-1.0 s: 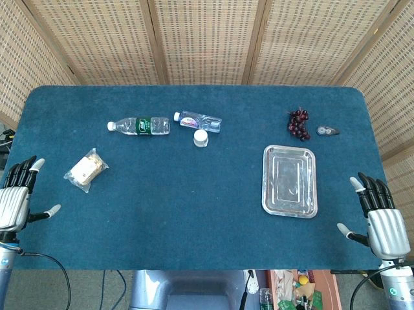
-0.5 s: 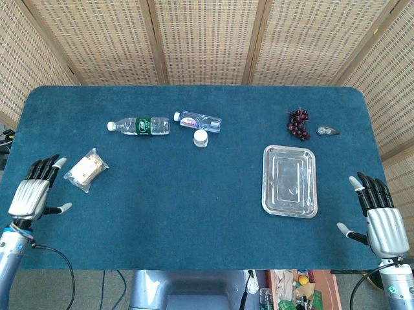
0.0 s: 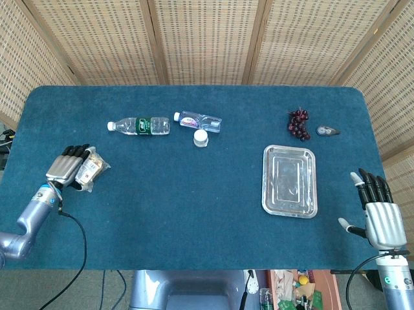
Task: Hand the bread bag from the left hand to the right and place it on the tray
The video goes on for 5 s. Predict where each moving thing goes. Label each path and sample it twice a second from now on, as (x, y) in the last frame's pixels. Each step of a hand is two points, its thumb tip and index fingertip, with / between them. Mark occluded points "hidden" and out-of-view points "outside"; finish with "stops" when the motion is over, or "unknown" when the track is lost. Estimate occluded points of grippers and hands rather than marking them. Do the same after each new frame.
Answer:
clear plastic bread bag: (90, 170) (100, 169) (149, 178) (213, 197) (226, 203) (226, 203) (226, 203) (224, 205) (251, 172) (277, 174) (285, 176)
left hand: (84, 189)/(94, 149) (96, 183)/(107, 153) (143, 192)/(157, 163) (199, 205)/(222, 174) (171, 196)/(190, 158) (89, 185)/(83, 137) (83, 192)/(74, 145) (82, 191)/(73, 144) (85, 192)/(77, 146) stops
right hand: (340, 220)/(352, 173) (342, 218)/(356, 172) (345, 217)/(360, 171) (346, 216)/(362, 170) (324, 219)/(328, 174) (273, 226)/(252, 184) (233, 223)/(205, 189) (235, 218)/(212, 191) (258, 183)/(241, 155) (284, 183)/(269, 154) (291, 185)/(276, 150)

